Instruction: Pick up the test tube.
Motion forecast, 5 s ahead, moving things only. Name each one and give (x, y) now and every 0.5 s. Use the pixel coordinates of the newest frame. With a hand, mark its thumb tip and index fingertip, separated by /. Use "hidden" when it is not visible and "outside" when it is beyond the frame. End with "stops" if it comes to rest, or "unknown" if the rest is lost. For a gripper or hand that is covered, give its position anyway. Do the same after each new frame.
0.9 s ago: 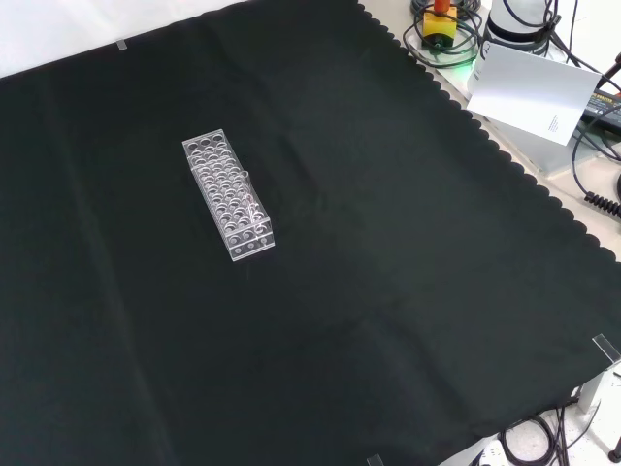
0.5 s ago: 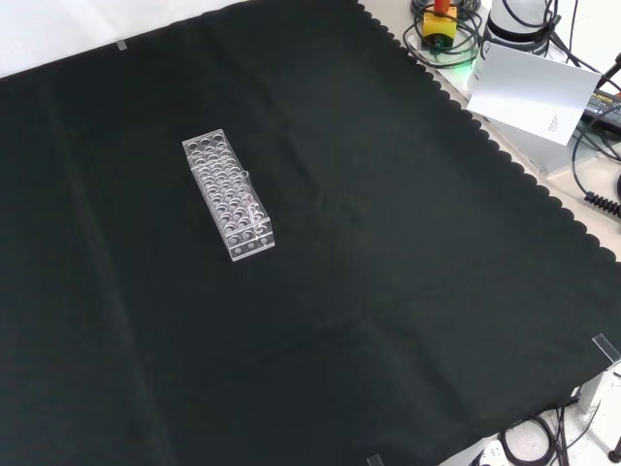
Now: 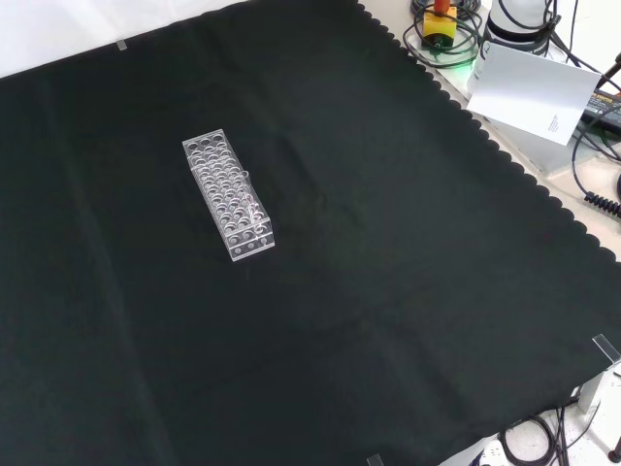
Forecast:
white and black robot hand: outside outside outside (259, 22)/(170, 5) (262, 54)/(187, 26) (278, 92)/(195, 91) (283, 114)/(202, 119) (287, 135)/(209, 144) (285, 152)/(211, 163) (280, 165)/(210, 177) (277, 175)/(214, 188)

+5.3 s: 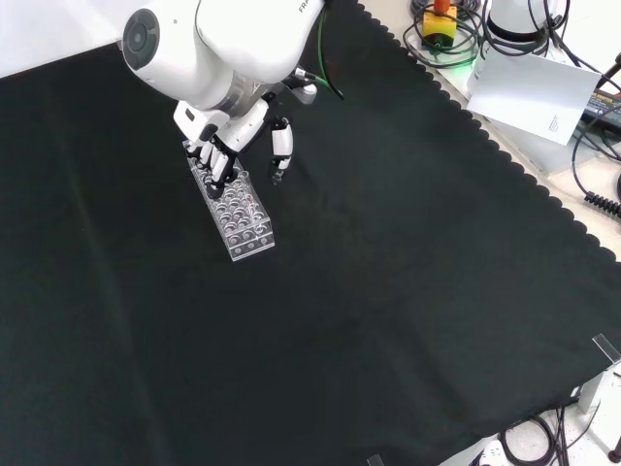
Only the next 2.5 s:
clear glass test tube: (251, 204) (251, 204) (252, 204) (252, 203) (246, 198) (244, 191)
white and black robot hand: (276, 182)/(215, 195) (268, 182)/(224, 189) (264, 183)/(227, 188) (263, 182)/(238, 183) (256, 175)/(231, 179) (254, 168)/(229, 172)

